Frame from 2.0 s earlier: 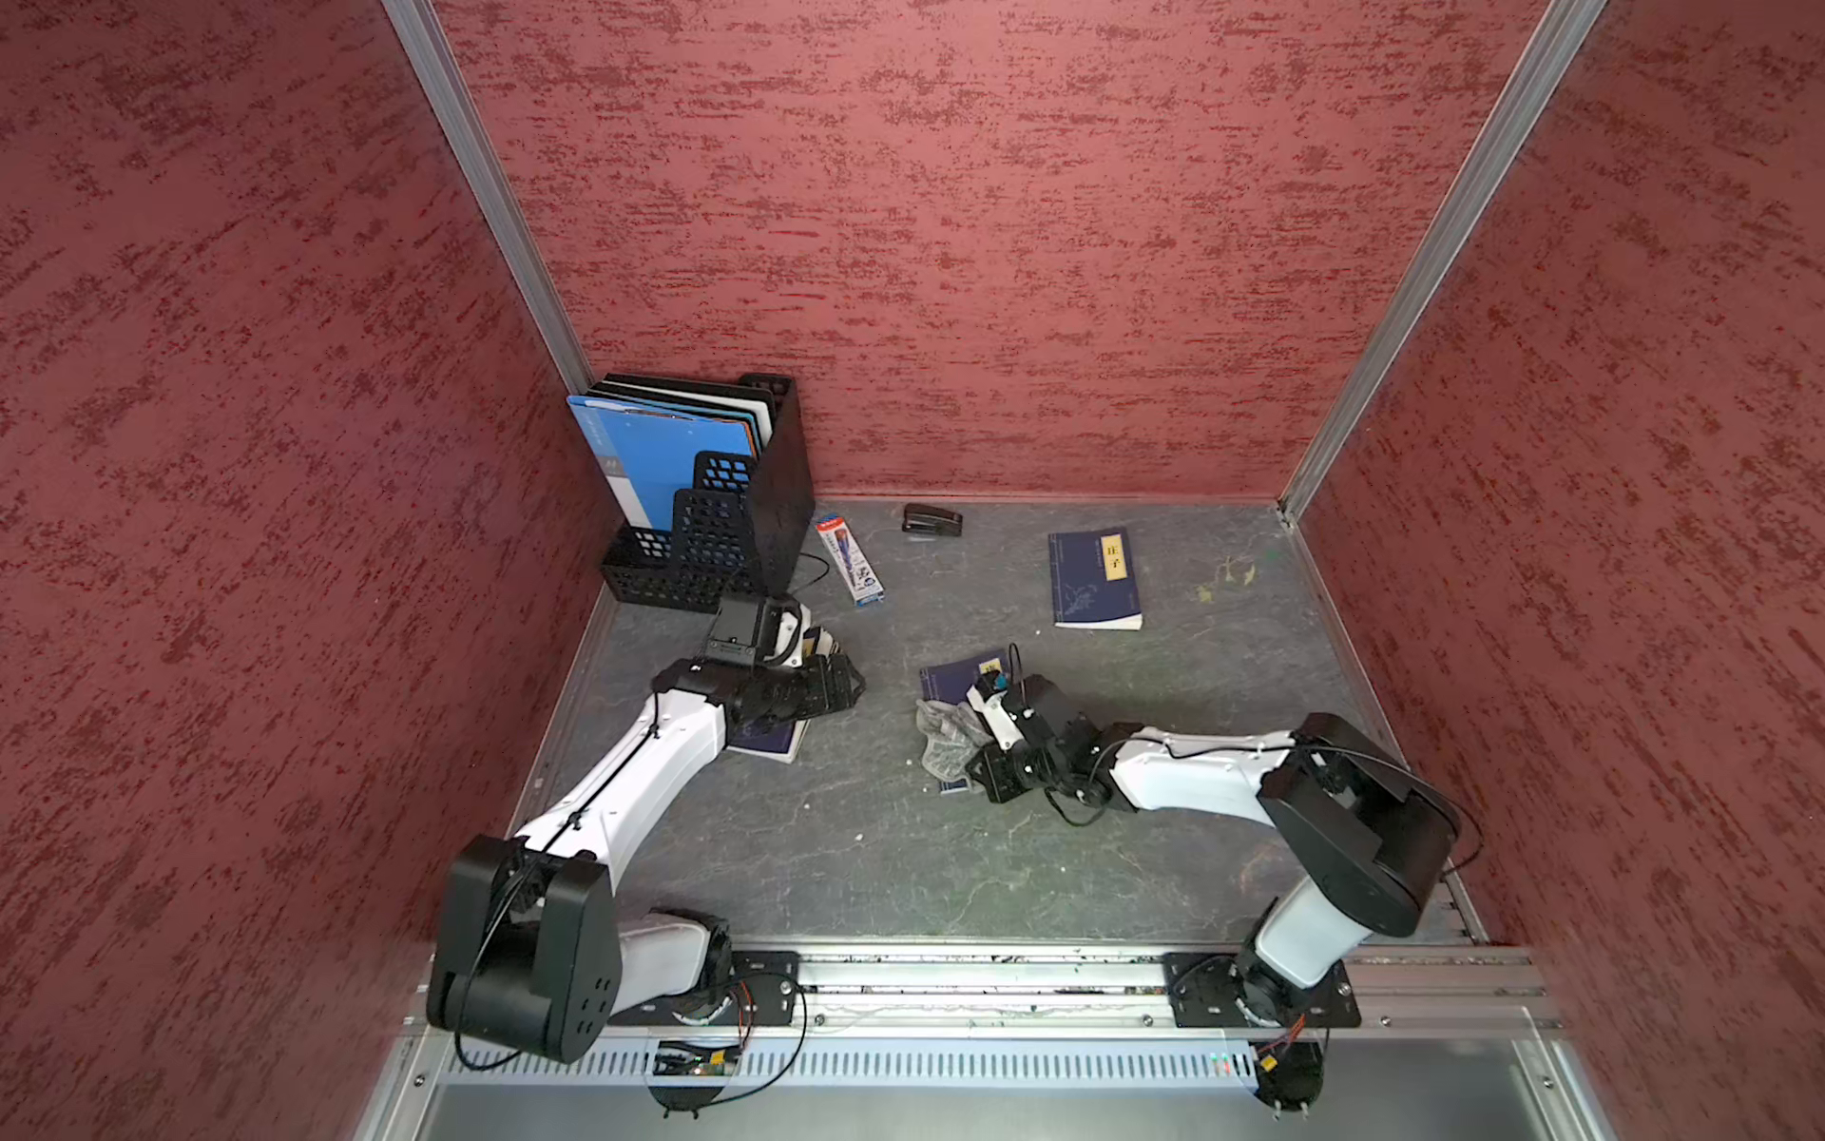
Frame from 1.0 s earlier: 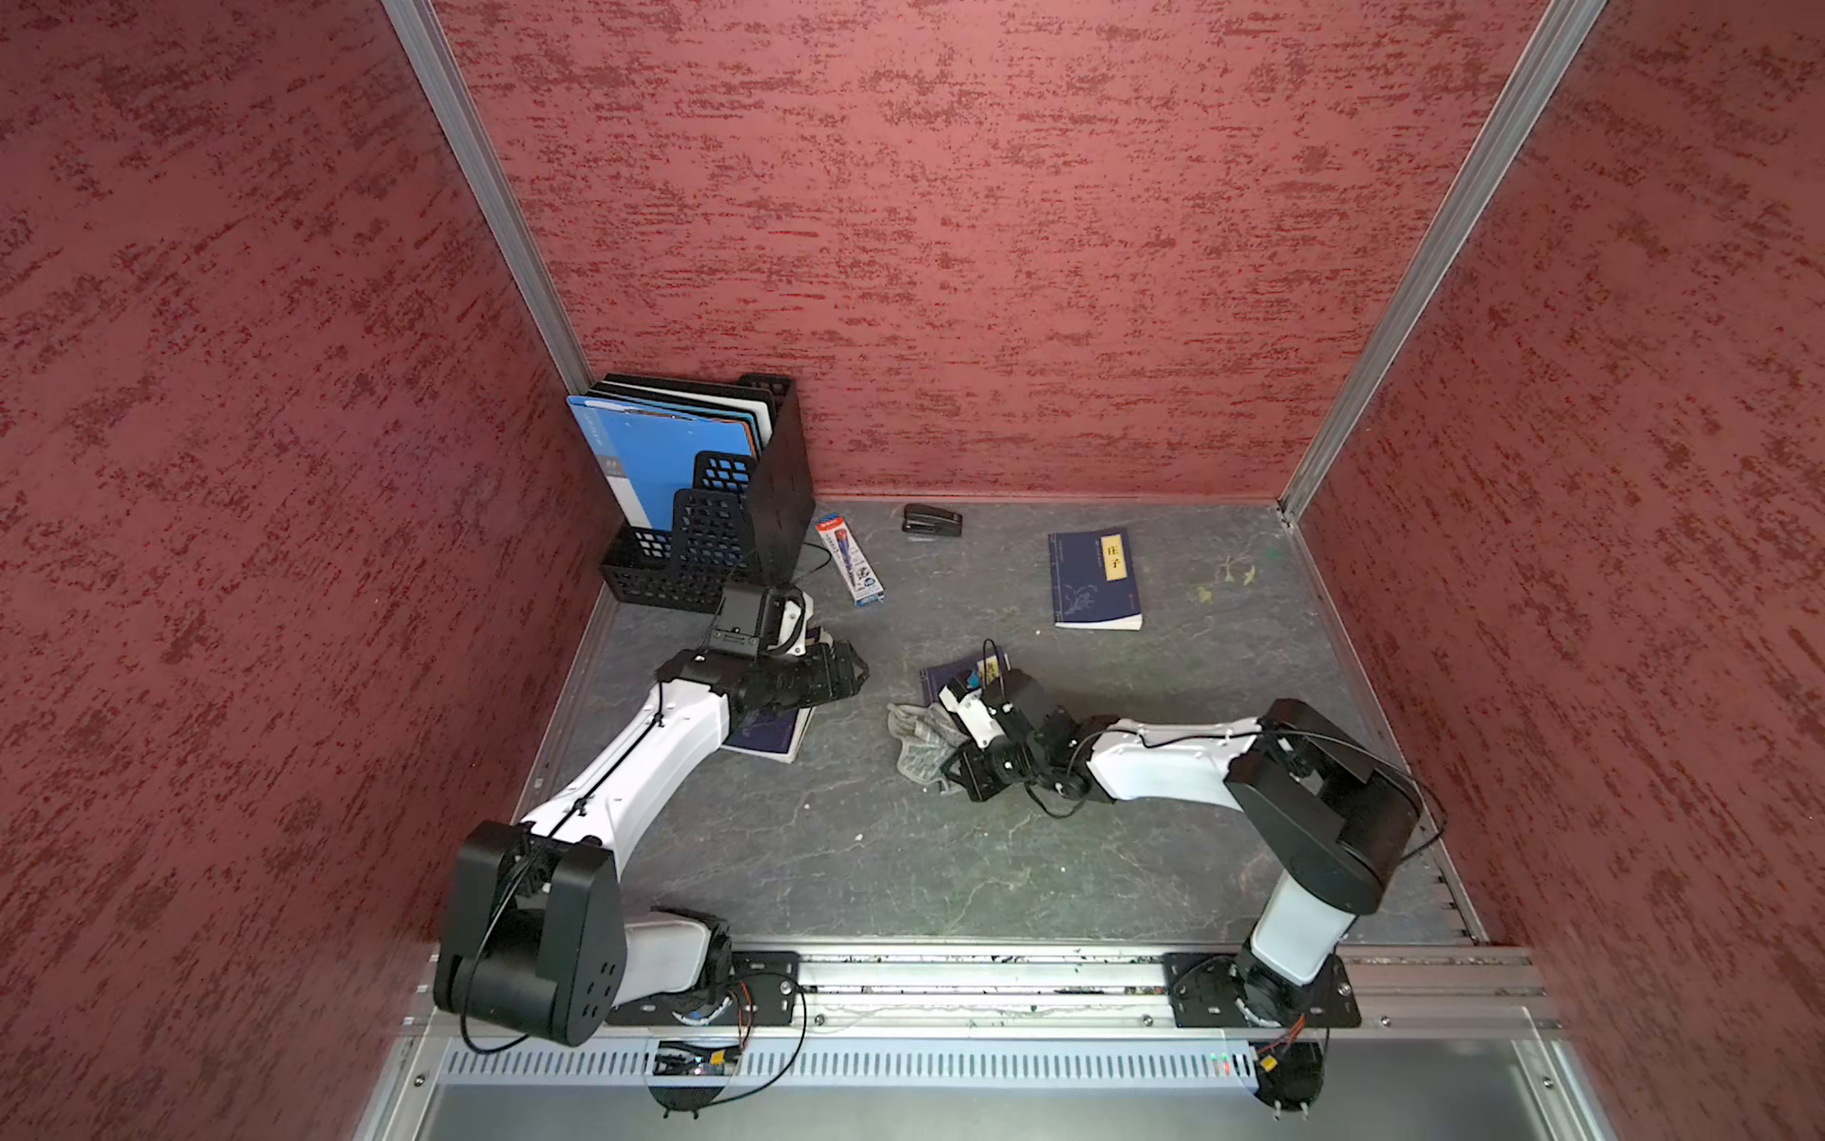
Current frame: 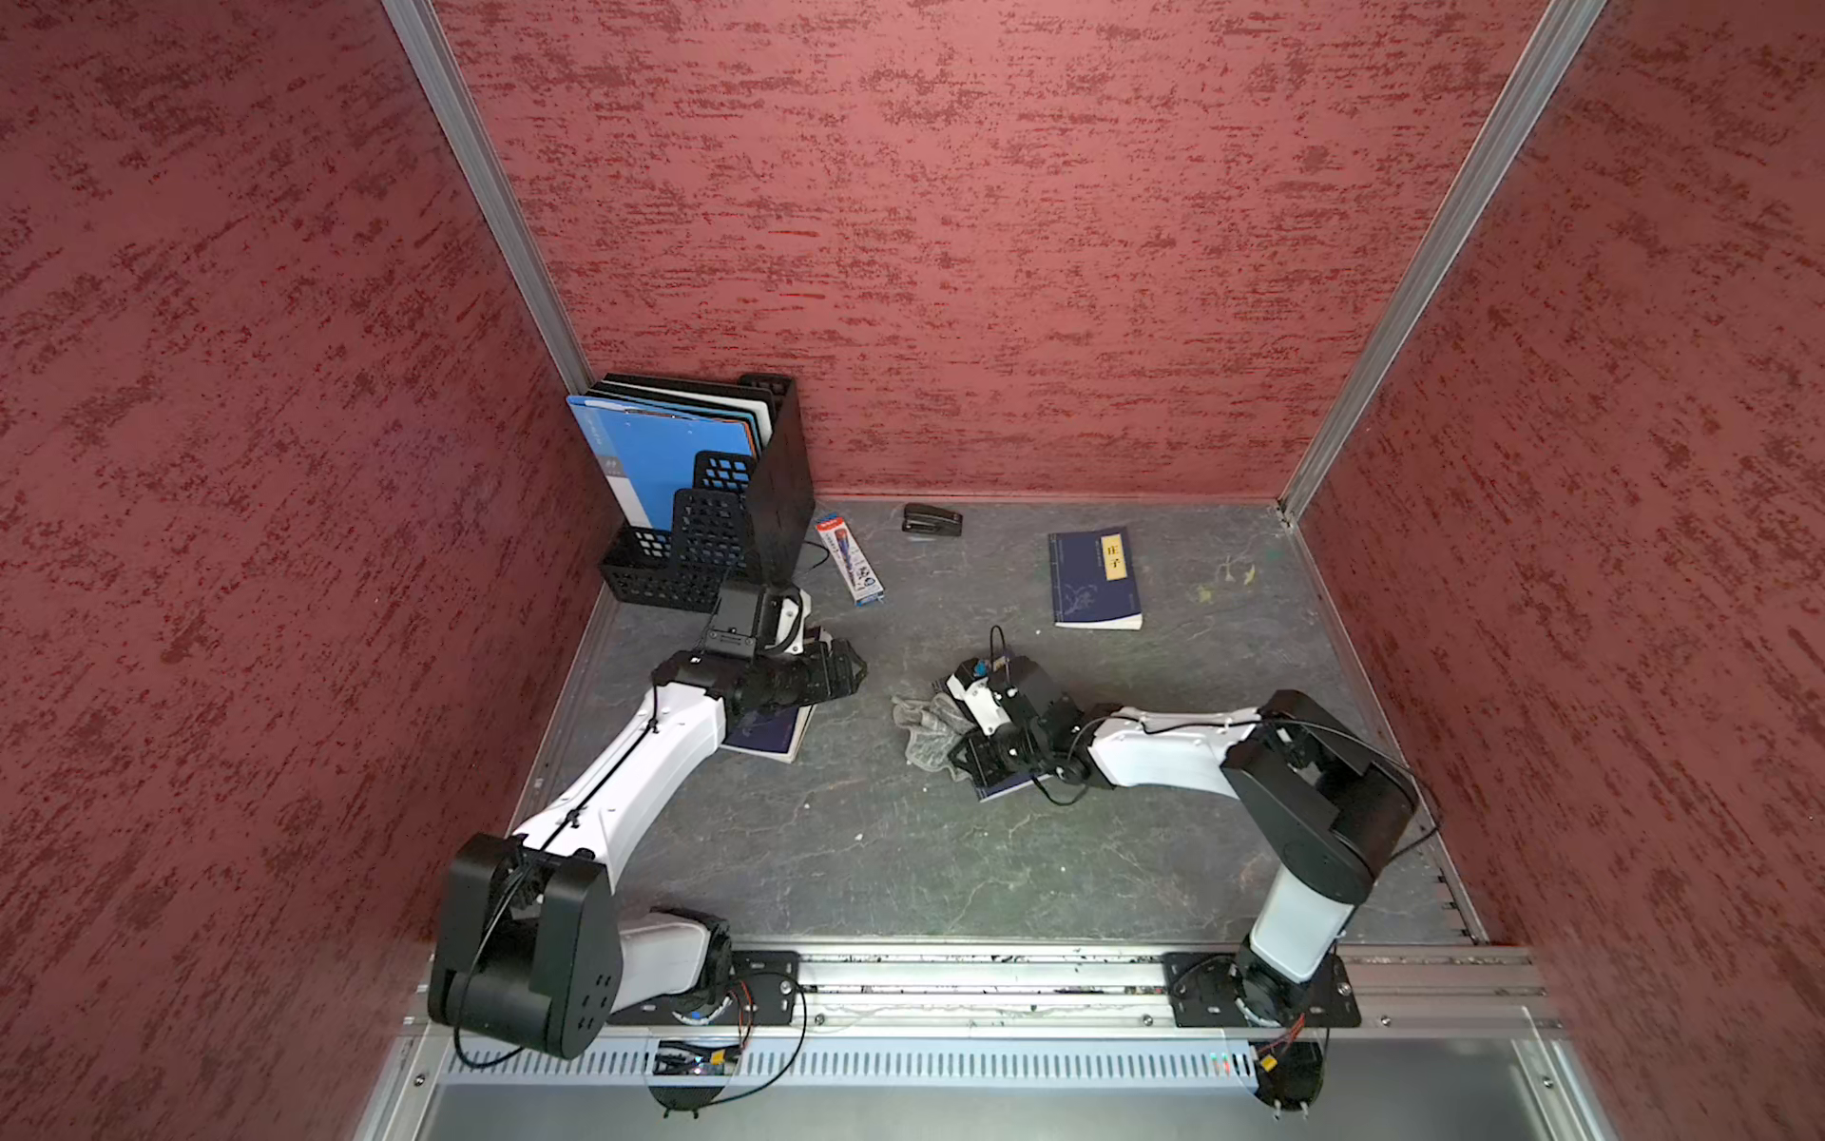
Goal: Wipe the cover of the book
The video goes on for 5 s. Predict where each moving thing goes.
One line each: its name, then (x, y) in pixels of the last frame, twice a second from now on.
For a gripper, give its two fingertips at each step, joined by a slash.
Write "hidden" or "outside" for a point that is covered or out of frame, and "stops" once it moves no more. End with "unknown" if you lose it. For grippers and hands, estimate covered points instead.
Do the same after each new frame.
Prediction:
grey cloth: (930, 730) (947, 750) (958, 722) (937, 668) (967, 706) (960, 699) (962, 681) (1007, 695) (1049, 705) (1097, 682) (1110, 674)
robot's left gripper: (811, 684)/(865, 670) (809, 682)/(863, 667) (809, 682)/(863, 668) (805, 686)/(860, 672) (808, 687)/(863, 673) (814, 683)/(868, 671) (812, 680)/(867, 667) (827, 687)/(881, 676) (850, 693)/(905, 685) (881, 691)/(936, 688) (902, 712)/(956, 707)
robot's right gripper: (952, 759)/(957, 756) (969, 770)/(974, 767) (983, 750)/(988, 747) (953, 689)/(958, 687) (994, 744)/(999, 742) (964, 705)/(969, 703) (1001, 735)/(1006, 734) (1013, 697)/(1019, 697) (1063, 734)/(1070, 734) (1108, 677)/(1136, 681) (1058, 673)/(1095, 671)

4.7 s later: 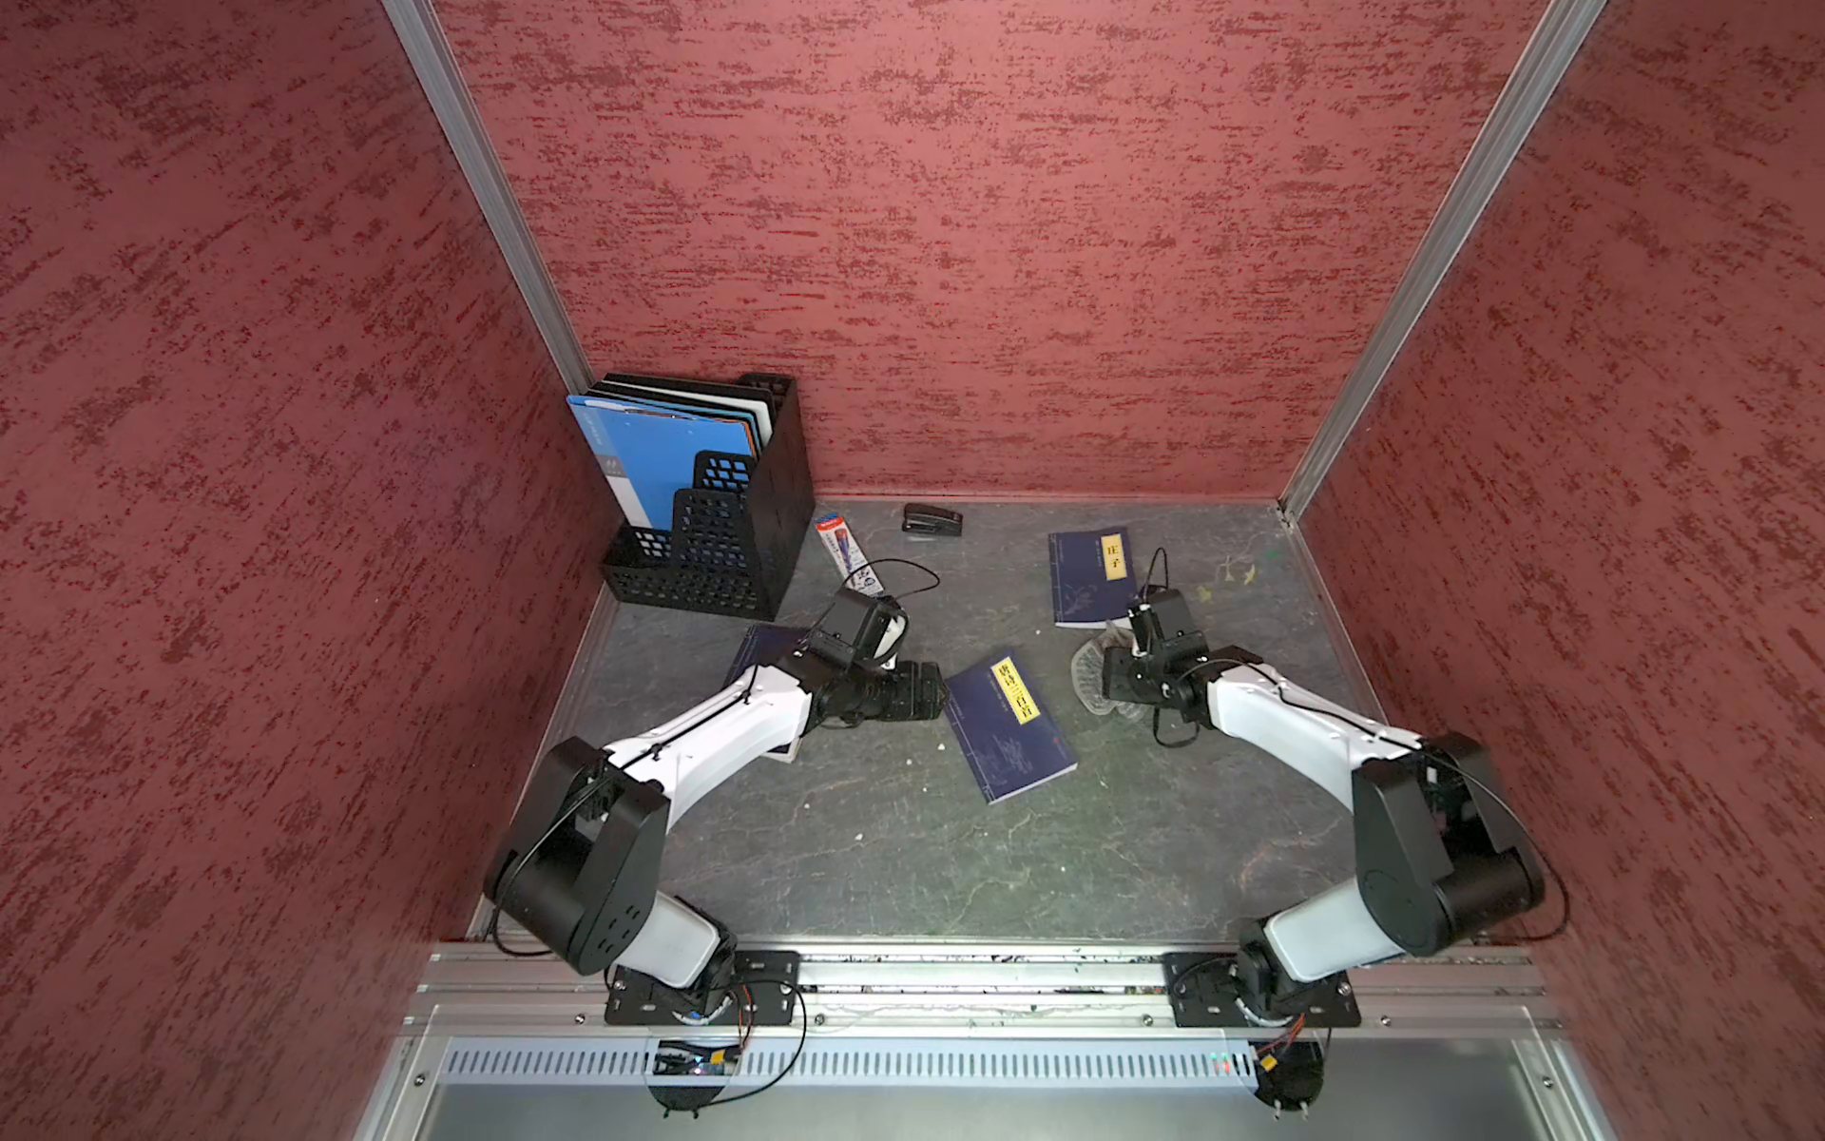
dark blue book with yellow label: (1007, 725) (1007, 725) (1002, 723) (993, 720) (988, 719) (987, 719) (989, 714) (970, 701) (898, 669) (816, 658) (779, 674)
robot's left gripper: (893, 702)/(948, 698) (914, 721)/(962, 714) (943, 716)/(976, 709) (951, 691)/(985, 684) (931, 696)/(967, 690) (945, 717)/(975, 710) (961, 708)/(976, 702) (961, 709)/(965, 708) (879, 653)/(883, 652) (749, 644)/(752, 641) (740, 668)/(744, 665)
robot's right gripper: (1104, 673)/(1144, 676) (1036, 708)/(1070, 705) (1042, 742)/(1063, 740) (1022, 764)/(1039, 762) (1021, 741)/(1041, 740) (1024, 737)/(1038, 736) (1024, 735)/(1038, 735) (1025, 728)/(1058, 727) (1035, 703)/(1074, 701) (1038, 689)/(1079, 686) (1029, 684)/(1069, 681)

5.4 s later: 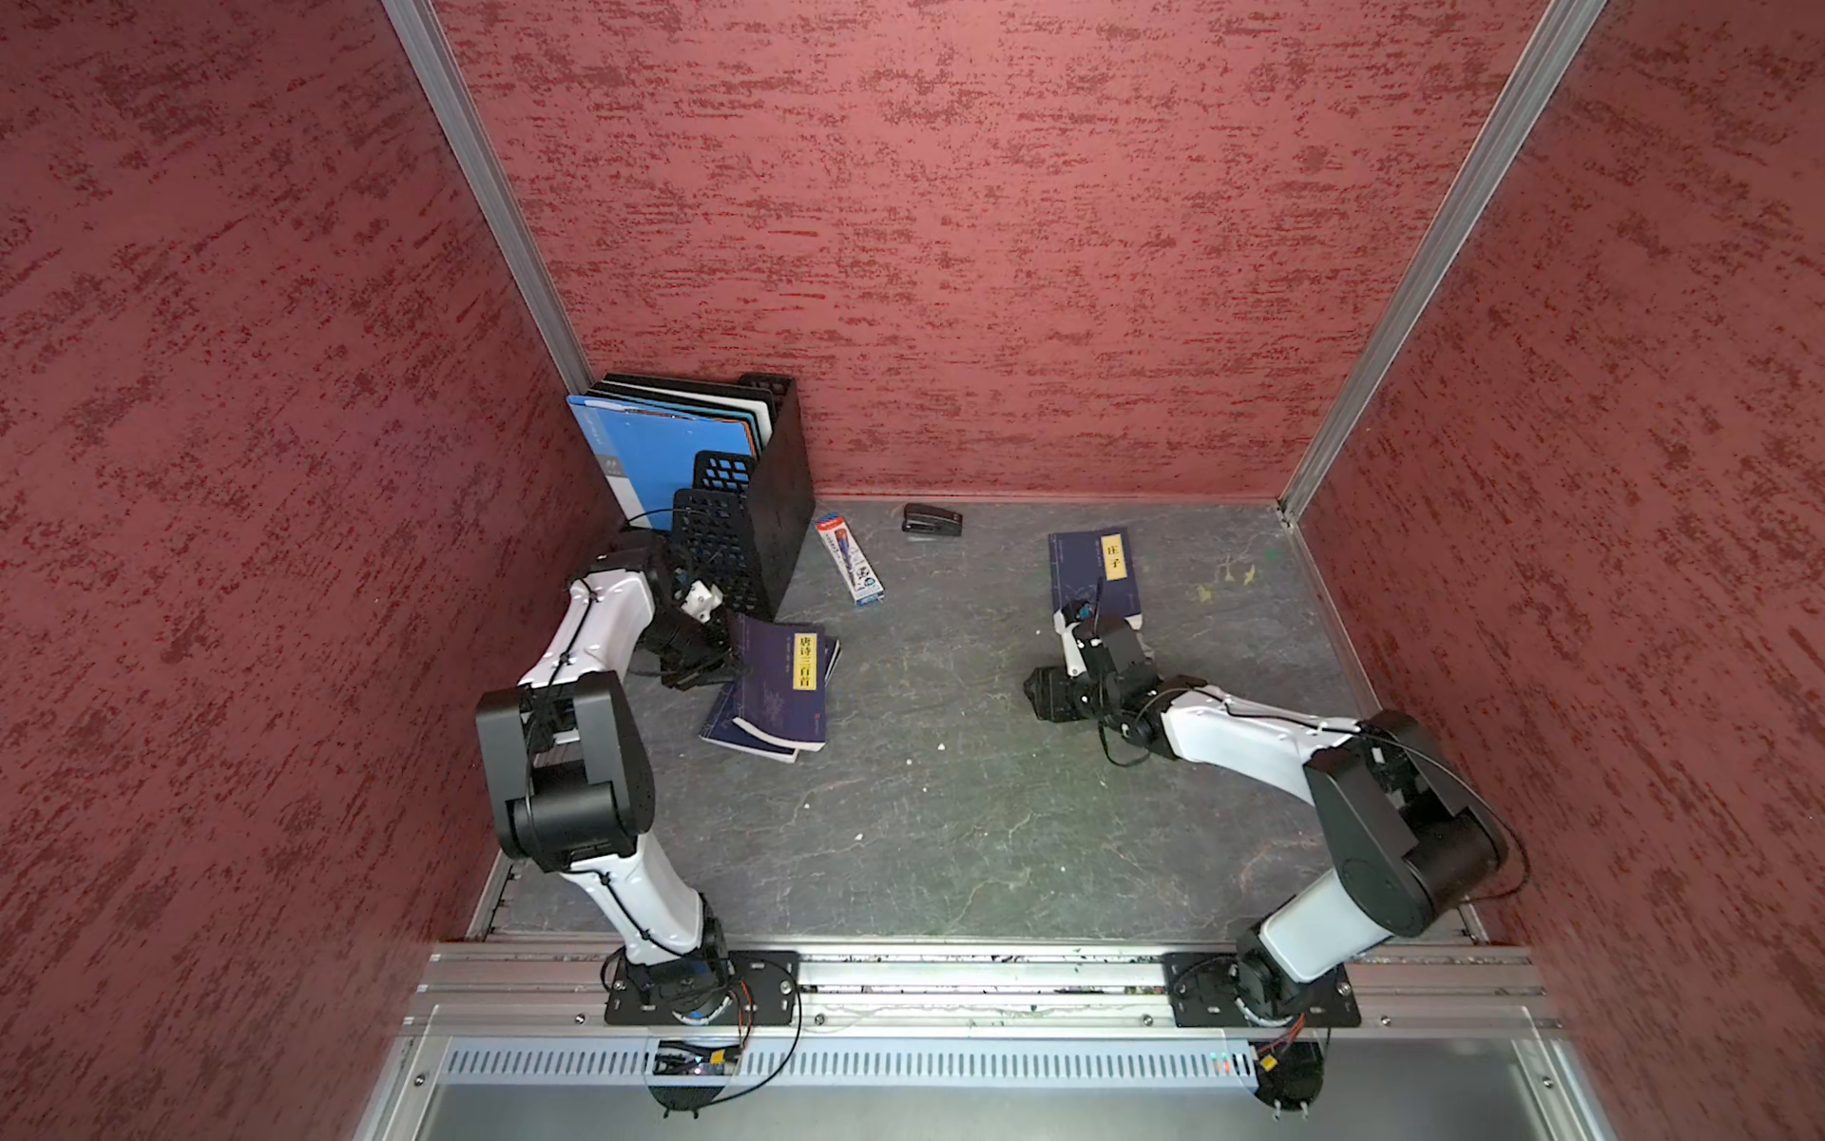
robot's left gripper: (745, 675)/(749, 673) (740, 674)/(745, 673) (728, 678)/(733, 677) (710, 678)/(733, 676) (705, 663)/(742, 651) (733, 643)/(765, 627) (721, 638)/(758, 620) (730, 642)/(764, 623) (745, 640)/(778, 621) (741, 643)/(778, 625) (708, 619)/(759, 601)
robot's right gripper: (1027, 686)/(1067, 682) (1026, 688)/(1066, 684) (1026, 688)/(1066, 684) (1024, 687)/(1065, 683) (1023, 687)/(1064, 683) (1023, 684)/(1064, 680) (1023, 684)/(1064, 680) (1024, 684)/(1065, 680) (1024, 684)/(1065, 680) (1026, 686)/(1068, 682) (1053, 592)/(1100, 591)

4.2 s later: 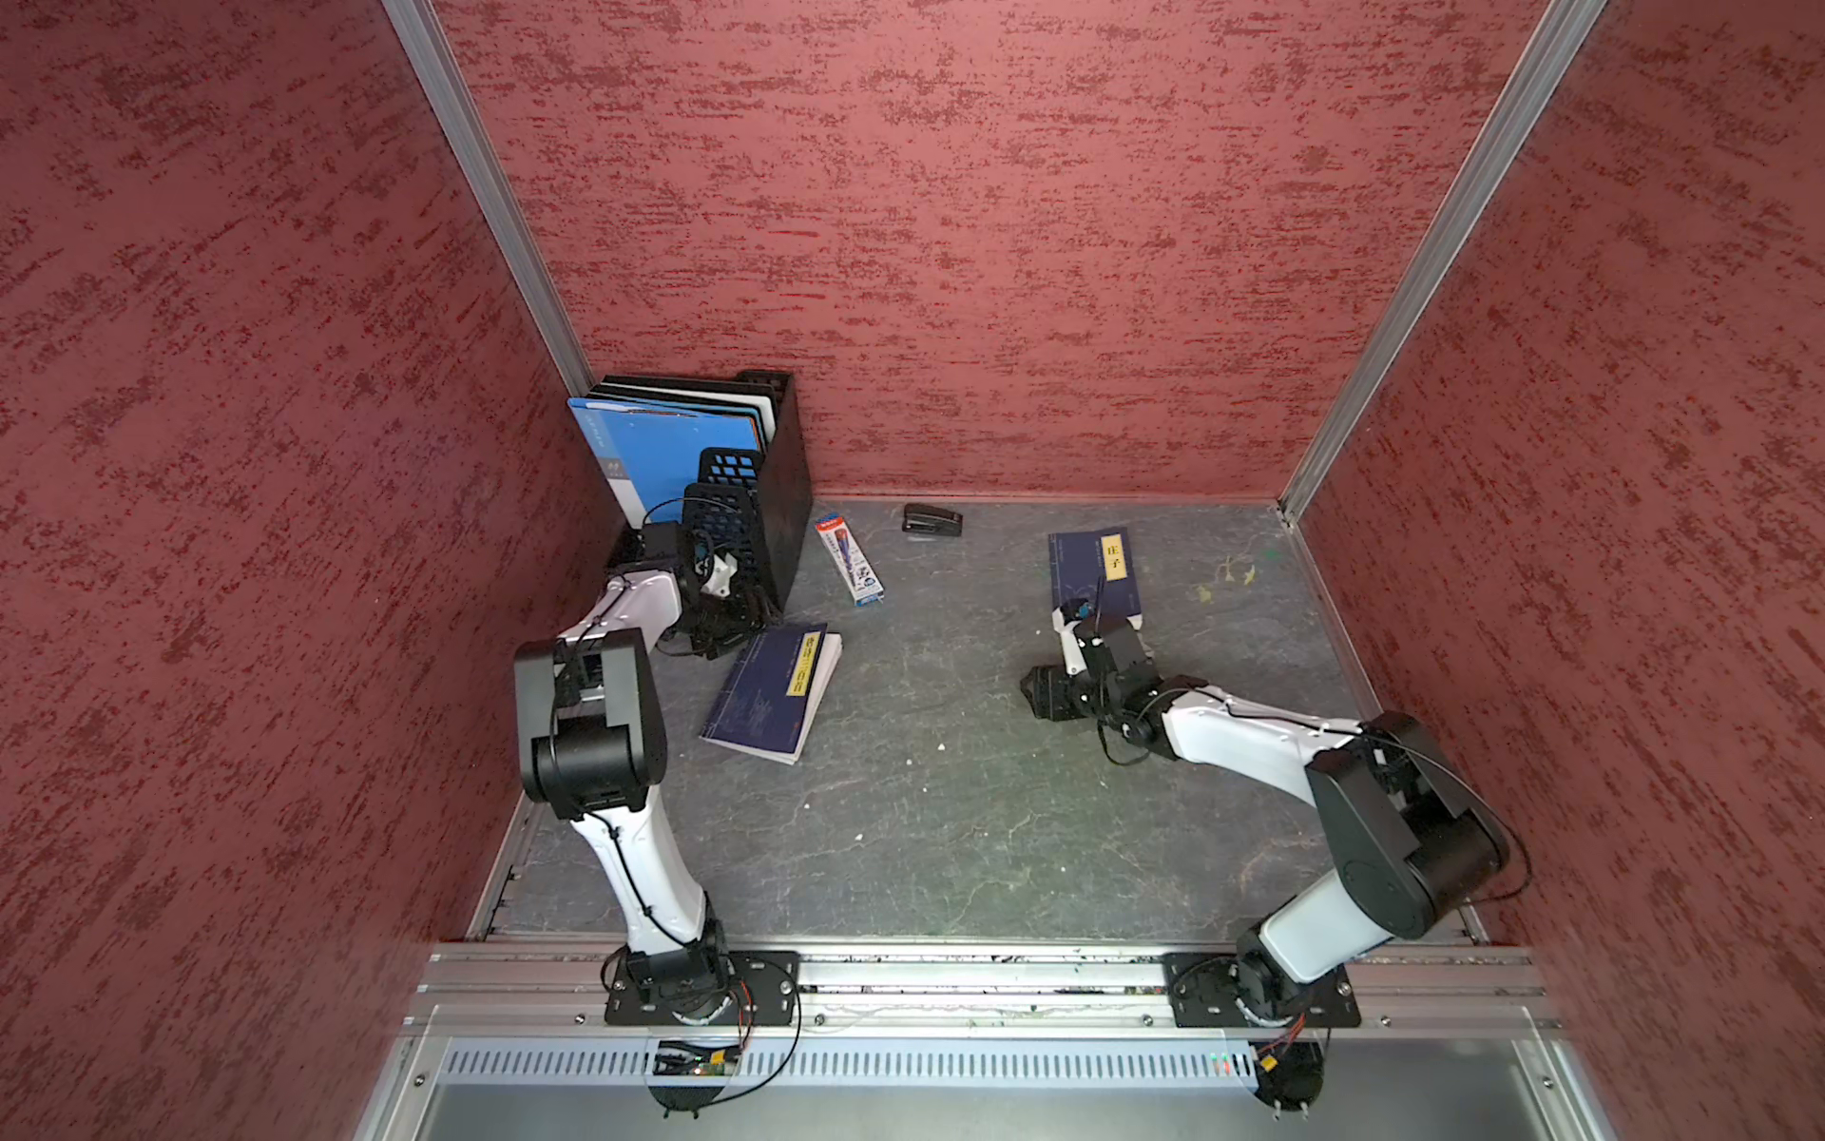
grey cloth: (1118, 670) (1118, 670) (1118, 670) (1118, 670) (1121, 696) (1124, 722) (1126, 747) (1123, 746) (1119, 742) (1116, 736) (1115, 725)
dark blue book with yellow label: (1095, 576) (1095, 576) (1095, 576) (1095, 576) (1065, 619) (1034, 662) (1004, 705) stops
robot's left gripper: (751, 640)/(784, 622) (720, 639)/(762, 622) (757, 628)/(809, 618) (840, 649)/(893, 652) (861, 655)/(912, 660) stops
robot's right gripper: (1024, 684)/(1065, 680) (1030, 676)/(1073, 672) (1078, 553)/(1124, 555) (1108, 570)/(1147, 574) (1094, 593)/(1121, 592) (1049, 648)/(1078, 642) (1020, 724)/(1052, 716) (1054, 684)/(1112, 682) (1096, 726)/(1165, 737) (1093, 733)/(1157, 747) (1113, 722)/(1132, 726)

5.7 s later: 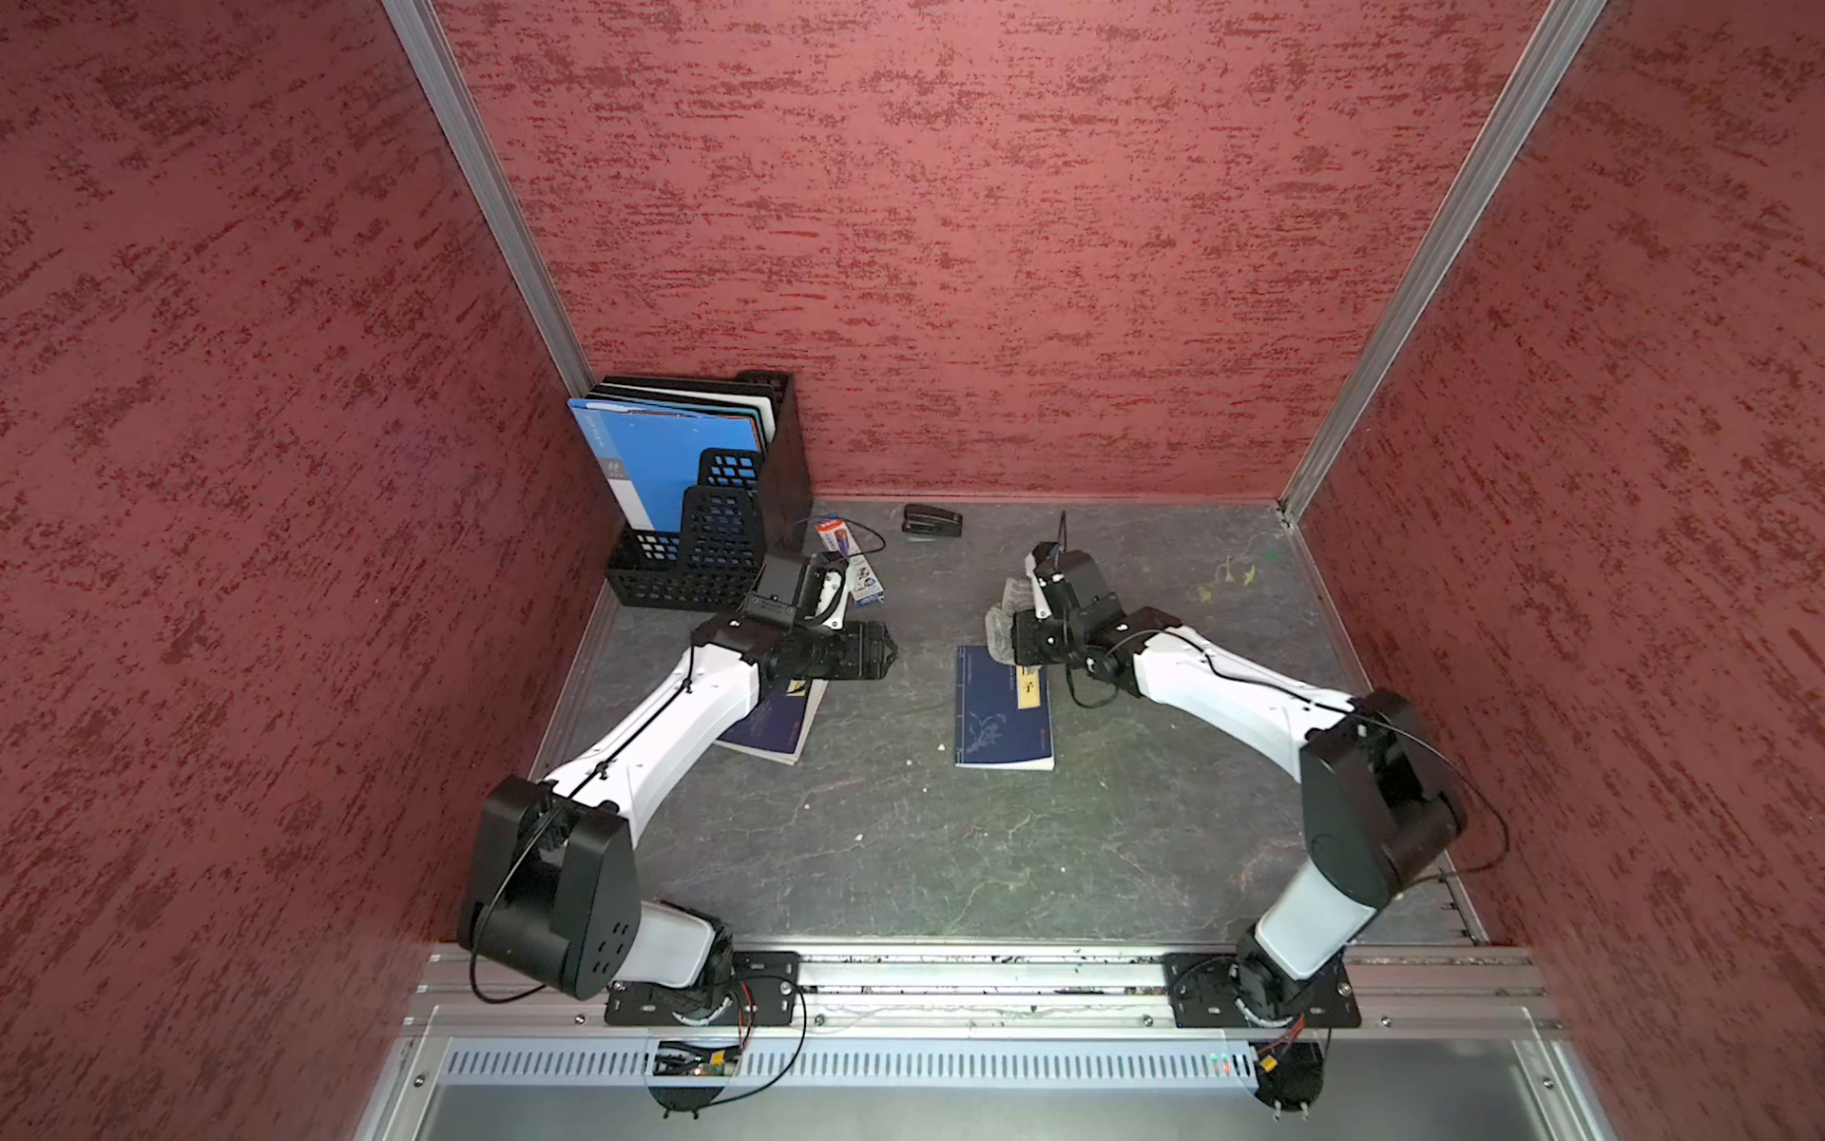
grey cloth: (1012, 619) (1009, 679) (1011, 705) (1013, 680) (1017, 717) (1014, 719) (1011, 721) (1004, 667) (987, 713) (975, 676) (974, 685)
robot's left gripper: (842, 654)/(895, 653) (824, 663)/(882, 659) (817, 661)/(875, 655) (815, 659)/(874, 653) (817, 660)/(875, 654) (817, 658)/(875, 651) (814, 657)/(872, 649) (811, 656)/(869, 647) stops
robot's right gripper: (1019, 631)/(1027, 631) (1014, 690)/(1021, 690) (1014, 721)/(1022, 721) (1018, 667)/(1026, 667) (1027, 743)/(1035, 743) (1014, 662)/(1021, 662) (1016, 715)/(1024, 714) (1008, 678)/(1017, 678) (992, 724)/(1001, 723) (981, 686)/(990, 685) (979, 717)/(988, 715)

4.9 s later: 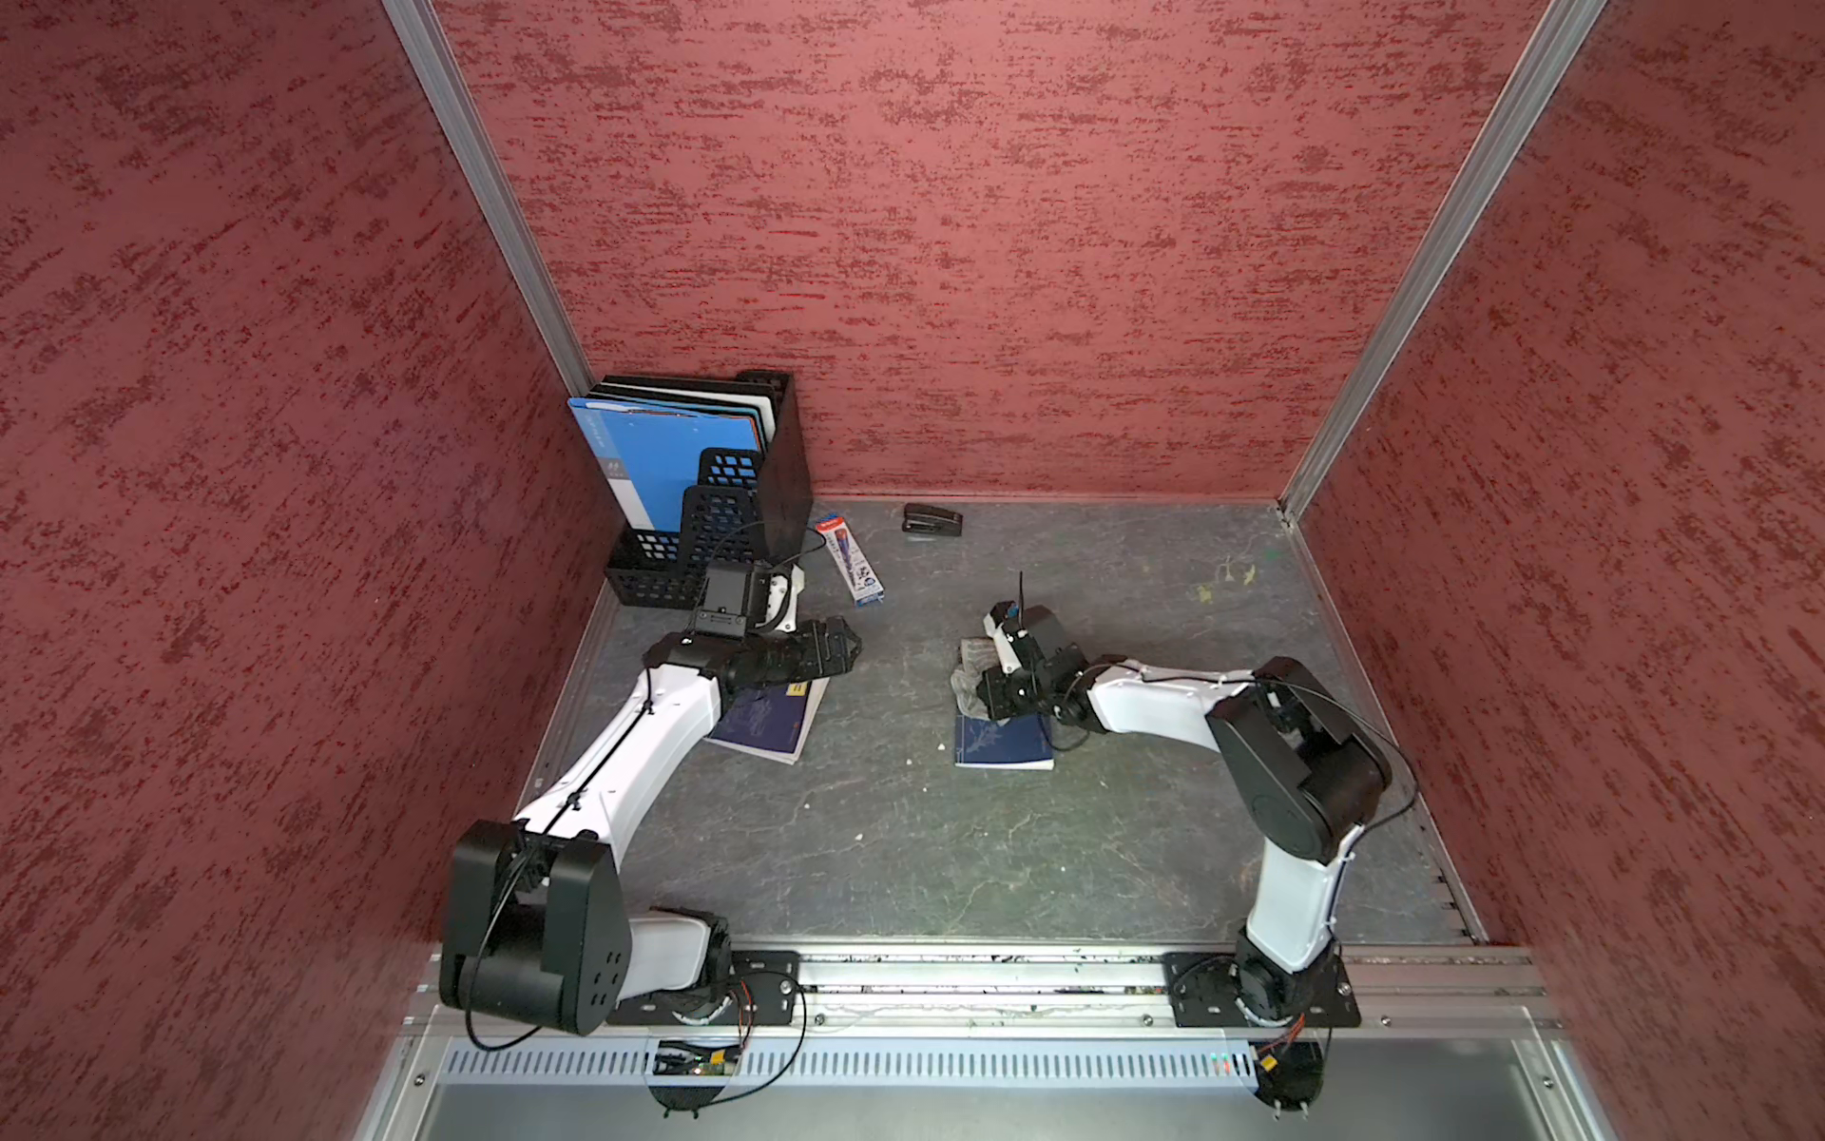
grey cloth: (975, 679) (967, 707) (961, 722) (959, 715) (965, 659) (973, 680) (975, 655) (975, 690) (959, 663) (967, 665) (965, 707)
robot's right gripper: (979, 693)/(987, 692) (973, 715)/(982, 713) (971, 686)/(979, 684) (960, 737)/(968, 734) (966, 656)/(974, 655) (974, 724)/(983, 722) (979, 680)/(987, 679) (982, 697)/(991, 695) (958, 678)/(965, 677) (966, 672)/(974, 671) (962, 741)/(969, 738)

